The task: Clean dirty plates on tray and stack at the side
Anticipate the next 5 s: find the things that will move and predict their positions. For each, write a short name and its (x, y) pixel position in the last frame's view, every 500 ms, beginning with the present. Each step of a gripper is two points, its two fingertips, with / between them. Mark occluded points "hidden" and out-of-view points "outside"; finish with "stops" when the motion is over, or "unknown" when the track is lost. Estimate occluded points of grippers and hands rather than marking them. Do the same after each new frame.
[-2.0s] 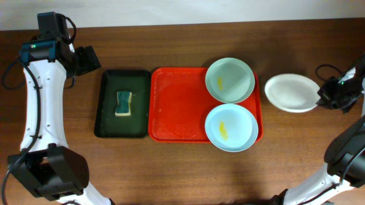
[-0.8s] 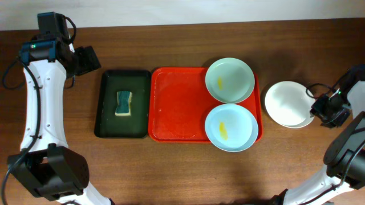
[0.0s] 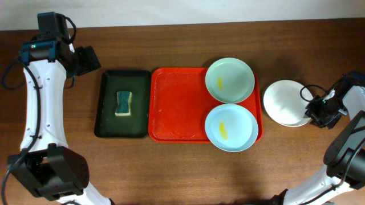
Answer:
light blue plate: (232, 128) (232, 128) (232, 128) (232, 128) (232, 128) (232, 128) (232, 128) (231, 128) (231, 128) (204, 123) (184, 115)
robot's right gripper: (304, 117)/(310, 122) (294, 111)/(302, 117) (294, 92)/(314, 109) (294, 91)/(314, 108) (294, 91)/(314, 108) (296, 86)/(316, 103) (277, 109)/(284, 114) (252, 128)/(263, 128) (254, 130)/(258, 129) (232, 127)/(232, 127) (202, 117)/(202, 117)

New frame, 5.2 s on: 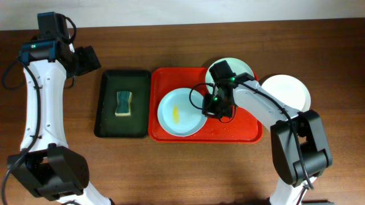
light blue plate: (182, 112) (187, 110) stops
robot's left gripper: (65, 76)/(94, 64) (65, 76)/(94, 64) (65, 76)/(94, 64) (65, 76)/(94, 64) (65, 76)/(94, 64) (65, 76)/(94, 64) (76, 85)/(103, 73) (102, 96)/(117, 93) (116, 99)/(126, 99) (117, 100)/(127, 100) (120, 104)/(127, 104)
robot's right gripper: (207, 116)/(207, 116) (212, 114)/(212, 114) (210, 110)/(218, 111) (212, 95)/(224, 93) (211, 108)/(219, 108) stops

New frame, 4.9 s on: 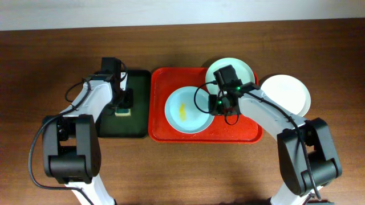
green and yellow sponge: (124, 104) (124, 104) (124, 105) (124, 104) (125, 105) (116, 83) (117, 85) (117, 85) (119, 87) (128, 93) (141, 94)
robot's left gripper: (120, 104)/(127, 104) (120, 105)/(128, 104) (119, 104)/(128, 102) (122, 103)/(126, 103) (125, 105)/(125, 105) (113, 82)/(113, 82) (115, 84)/(115, 84) (115, 85)/(115, 85) (115, 85)/(115, 85) (127, 92)/(127, 92) (141, 91)/(141, 91)

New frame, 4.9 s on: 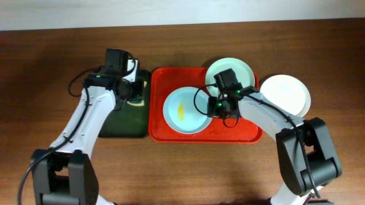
green and yellow sponge: (137, 93) (153, 98) (166, 100) (168, 96) (169, 101) (169, 107) (181, 108) (176, 105) (173, 110) stops
robot's left gripper: (136, 92)/(136, 92) (159, 94)/(159, 94) (166, 100)/(166, 100) (166, 94)/(166, 94) (167, 104)/(167, 104) (170, 106)/(170, 106) (183, 106)/(183, 106) (176, 102)/(176, 102) (172, 109)/(172, 109) (175, 111)/(175, 111) (181, 106)/(181, 106)

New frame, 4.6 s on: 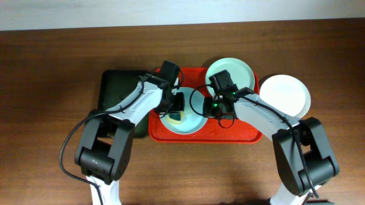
green and yellow sponge: (176, 112) (175, 111) (174, 110) (173, 109) (181, 110) (184, 109) (137, 100) (118, 103) (120, 109) stops
robot's left gripper: (178, 110)/(178, 110) (178, 101)/(178, 101) (171, 107)/(171, 107) (173, 108)/(173, 108) (184, 109)/(184, 109) (185, 107)/(185, 107) (135, 90)/(135, 90) (116, 104)/(116, 104) (120, 108)/(120, 108) (116, 109)/(123, 107) (88, 80)/(116, 71)

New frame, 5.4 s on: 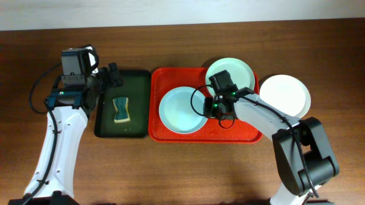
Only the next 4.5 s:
light blue plate: (184, 110) (184, 110) (180, 103) (172, 97) (151, 91) (137, 79) (159, 85) (174, 91) (177, 92) (177, 92)
robot's right gripper: (207, 113)/(211, 113) (209, 113)/(209, 113) (210, 113)/(210, 113) (200, 96)/(200, 96) (170, 91)/(170, 91) (160, 73)/(160, 73) (151, 55)/(151, 55) (167, 70)/(179, 66) (196, 82)/(205, 82) (197, 95)/(205, 95)

